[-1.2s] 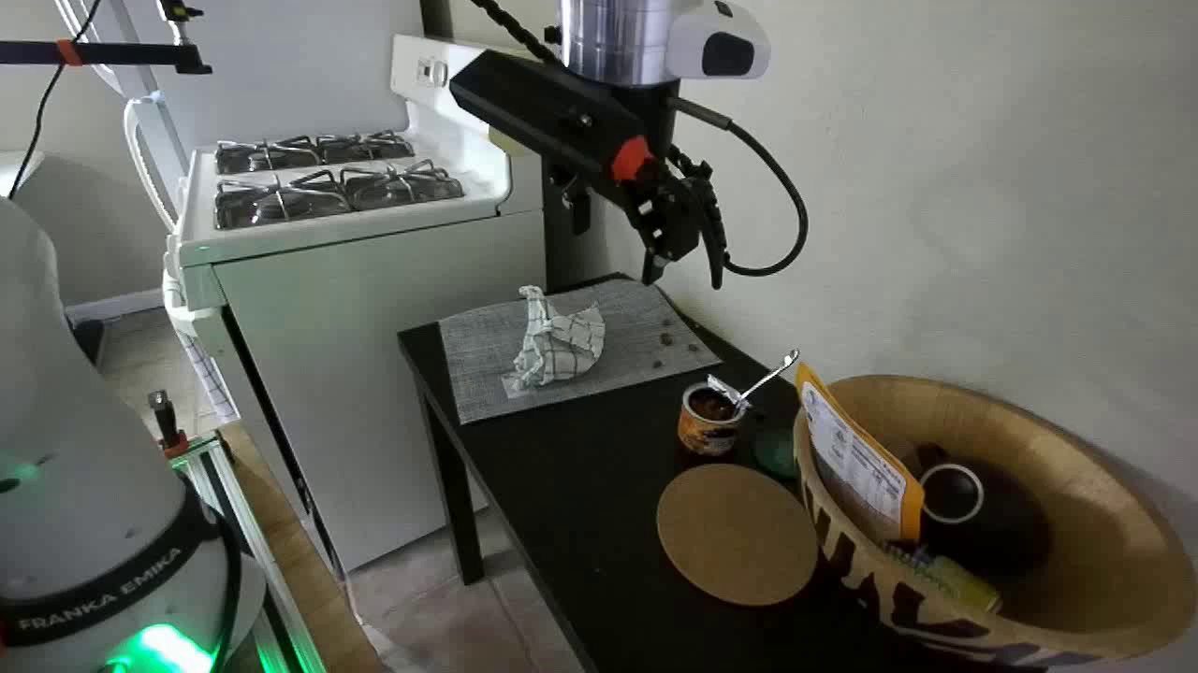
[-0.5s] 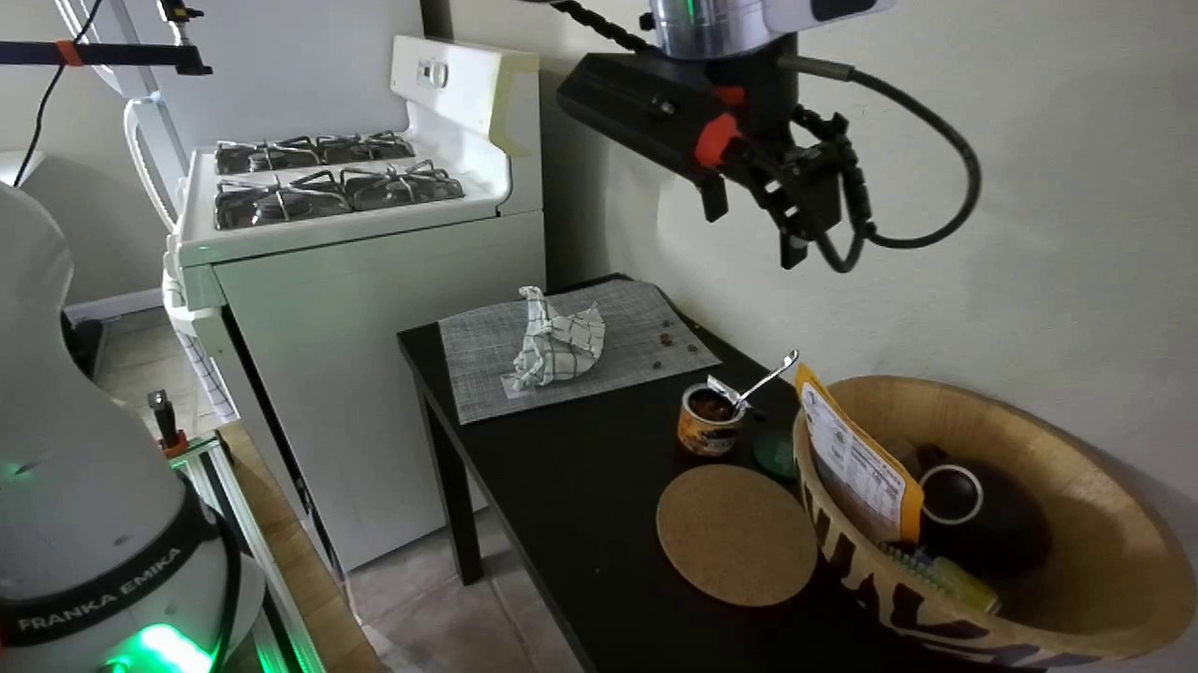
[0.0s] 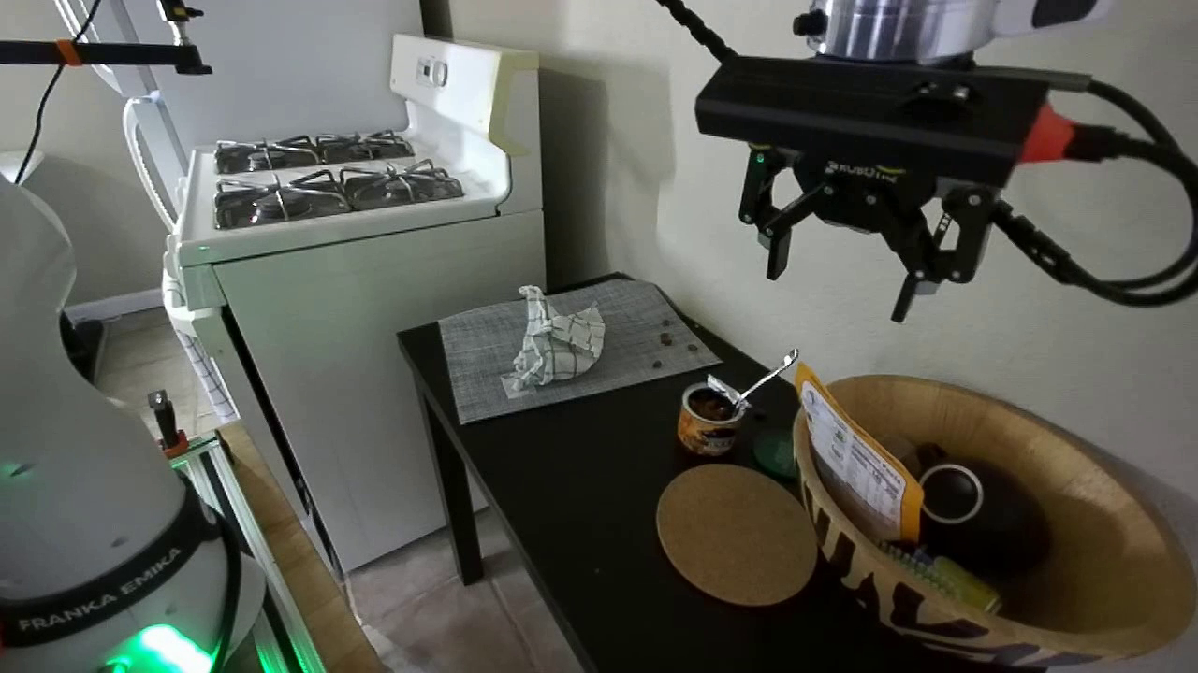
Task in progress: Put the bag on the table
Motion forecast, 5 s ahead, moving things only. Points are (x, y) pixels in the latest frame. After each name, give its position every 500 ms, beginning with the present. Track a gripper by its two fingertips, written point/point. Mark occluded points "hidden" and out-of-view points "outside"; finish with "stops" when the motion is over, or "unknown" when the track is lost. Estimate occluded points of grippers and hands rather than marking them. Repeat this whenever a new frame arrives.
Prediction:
orange and white pouch: (859, 467) (859, 467) (859, 467) (861, 468) (861, 471) (829, 353) (797, 235) (759, 154) (709, 144) (617, 173) (524, 202)
gripper: (897, 315)/(781, 279) (900, 438)/(780, 402) (919, 419)/(797, 393) (900, 397)/(795, 401) (884, 434)/(830, 437) (850, 441)/(847, 441) (862, 291)/(859, 292) (729, 86)/(726, 87) (720, 89)/(717, 90) (598, 116)/(596, 117) (530, 166)/(529, 166)

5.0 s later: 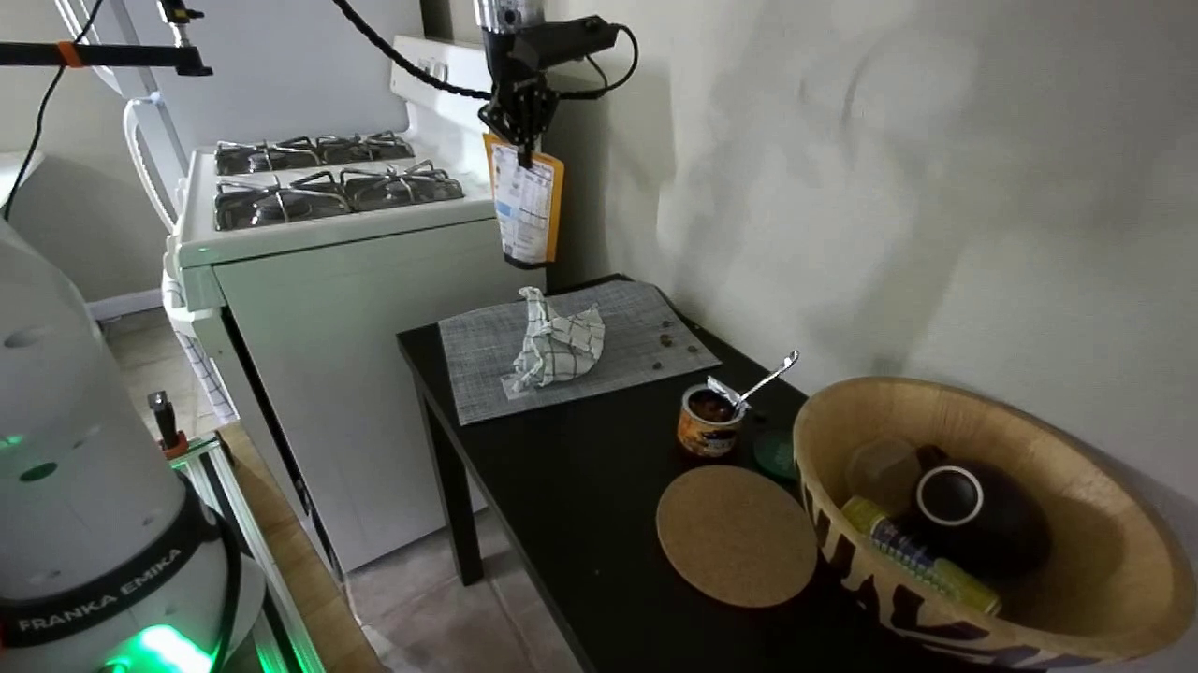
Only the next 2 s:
orange and white pouch: (524, 202) (512, 220) (509, 237) (517, 258) (530, 274)
gripper: (530, 166)/(529, 166) (519, 198)/(519, 199) (514, 199)/(514, 200) (523, 238)/(523, 238) (539, 246)/(539, 248)

